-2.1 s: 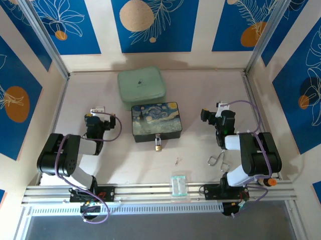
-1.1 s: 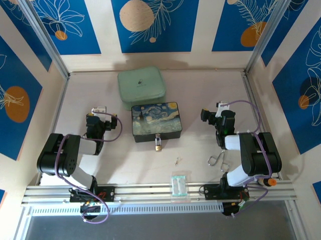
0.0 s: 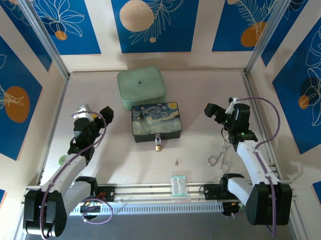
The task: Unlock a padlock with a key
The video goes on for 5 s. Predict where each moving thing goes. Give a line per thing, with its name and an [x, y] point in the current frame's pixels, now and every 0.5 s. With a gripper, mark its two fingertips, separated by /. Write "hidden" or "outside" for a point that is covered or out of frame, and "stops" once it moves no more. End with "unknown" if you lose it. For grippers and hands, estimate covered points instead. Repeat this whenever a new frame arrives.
left gripper: [92, 115]/[109, 111] [128, 131]/[138, 132] [151, 142]/[155, 148] [157, 143]/[159, 149] [157, 143]/[159, 148] [157, 143]/[159, 148] [157, 143]/[159, 148] [158, 141]/[161, 146] [158, 138]/[164, 146] [163, 137]/[168, 153] [167, 137]/[170, 159]
right gripper: [207, 110]/[224, 111] [186, 137]/[197, 133] [176, 158]/[182, 153] [175, 163]/[180, 158] [175, 163]/[180, 159] [176, 163]/[179, 159] [176, 163]/[179, 161] [176, 163]/[178, 161] [177, 161]/[179, 159] [172, 155]/[173, 153] [166, 151]/[167, 149]

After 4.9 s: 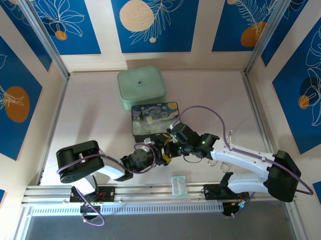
small silver key: hidden hidden hidden hidden hidden [162, 130] [162, 131] [161, 131] [162, 133] [164, 134] [168, 137]
left gripper: [167, 136]/[171, 160] [167, 142]/[167, 156] [165, 148]/[164, 151] [154, 136]/[155, 137] [158, 130]/[159, 133] [162, 124]/[162, 128] [163, 122]/[163, 127] [164, 122]/[163, 127] [159, 121]/[166, 125] [147, 126]/[158, 130] [150, 137]/[157, 142]
right gripper: [166, 151]/[167, 149] [167, 152]/[168, 151] [166, 151]/[167, 149] [162, 144]/[164, 139] [163, 137]/[164, 132] [164, 131]/[164, 126] [163, 130]/[164, 126] [162, 130]/[163, 127] [163, 133]/[164, 131] [166, 135]/[166, 134] [170, 139]/[170, 137]

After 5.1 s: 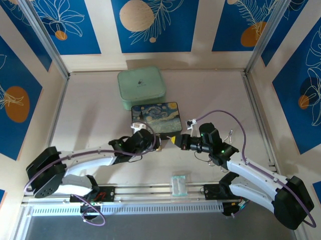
brass padlock: [158, 145] hidden hidden hidden [161, 143] [162, 143] [161, 143] [161, 142] [161, 141] [161, 140] [163, 139]
small silver key: [169, 137] [172, 141] [173, 144] [172, 145] [171, 147] [170, 147] [169, 146] [167, 147] [167, 146] [167, 145] [169, 143]
left gripper: [152, 140]/[157, 145] [154, 146]/[162, 148] [155, 148]/[162, 149] [158, 147]/[162, 147] [160, 146]/[164, 144] [162, 145]/[165, 143] [162, 145]/[165, 143] [161, 145]/[164, 143] [162, 144]/[165, 142] [162, 143]/[165, 141] [164, 142]/[167, 139]
right gripper: [171, 140]/[171, 138] [174, 142]/[174, 141] [175, 145]/[175, 144] [174, 147]/[174, 145] [173, 149]/[173, 147] [171, 149]/[172, 147] [170, 149]/[171, 147] [168, 149]/[169, 147] [168, 149]/[169, 147] [168, 147]/[169, 146] [170, 145]/[171, 144]

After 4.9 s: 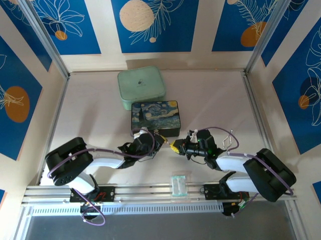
Starry Night tin box: [156, 119] [159, 119] [160, 120] [161, 122] stops
brass padlock: [162, 139] [165, 139] [165, 140] [166, 142] [167, 144] [167, 144] [167, 144] [166, 143] [165, 143] stops
small silver key: [169, 143] [171, 142] [171, 144] [172, 146] [172, 148] [173, 148] [173, 148] [171, 148] [169, 148] [167, 148] [167, 150]
right gripper: [170, 145]/[171, 144] [171, 144]/[173, 142] [172, 144]/[174, 141] [173, 144]/[176, 140] [174, 145]/[177, 140] [175, 149]/[178, 145] [174, 150]/[175, 147] [174, 151]/[176, 149] [174, 153]/[178, 150] [174, 155]/[179, 152] [172, 157]/[177, 154]

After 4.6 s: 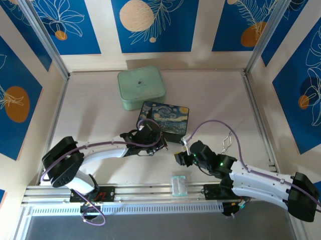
small silver key: [167, 149] [167, 151] [167, 152] [166, 153] [167, 152] [168, 150] [168, 151] [168, 153] [166, 153] [164, 154] [162, 155]
left gripper: [163, 146]/[167, 145] [163, 148]/[166, 146] [162, 150]/[166, 148] [162, 151]/[166, 149] [162, 149]/[166, 148] [165, 149]/[168, 146] [164, 150]/[167, 148] [163, 151]/[166, 149] [161, 151]/[165, 149] [160, 151]/[163, 149] [158, 151]/[162, 149]
right gripper: [175, 155]/[180, 152] [171, 157]/[176, 154] [167, 159]/[172, 157] [164, 157]/[168, 154] [164, 154]/[168, 151] [168, 152]/[169, 149] [168, 153]/[169, 151] [168, 154]/[169, 151] [171, 153]/[172, 149] [173, 151]/[175, 147] [176, 150]/[178, 144]

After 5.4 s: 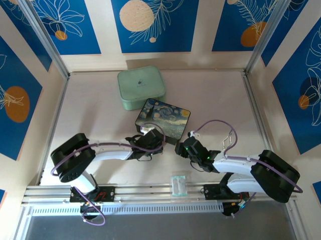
brass padlock: [160, 147] hidden hidden hidden hidden hidden hidden hidden [148, 144] stops
small silver key: [162, 152] hidden hidden hidden hidden hidden hidden hidden [147, 151] [147, 151] hidden
left gripper: [159, 149]/[162, 149] [159, 149]/[162, 148] [155, 149]/[160, 149] [155, 148]/[160, 148] [155, 149]/[159, 150] [153, 150]/[157, 151] [150, 150]/[155, 152] [149, 146]/[156, 148] [148, 139]/[157, 143] [135, 126]/[145, 126] [135, 131]/[143, 132]
right gripper: [176, 150]/[178, 144] [176, 150]/[178, 144] [176, 150]/[178, 144] [176, 150]/[178, 144] [177, 150]/[179, 144] [177, 150]/[179, 144] [177, 150]/[180, 144] [175, 151]/[177, 145] [172, 152]/[174, 146] [155, 154]/[159, 149] [146, 150]/[153, 147]

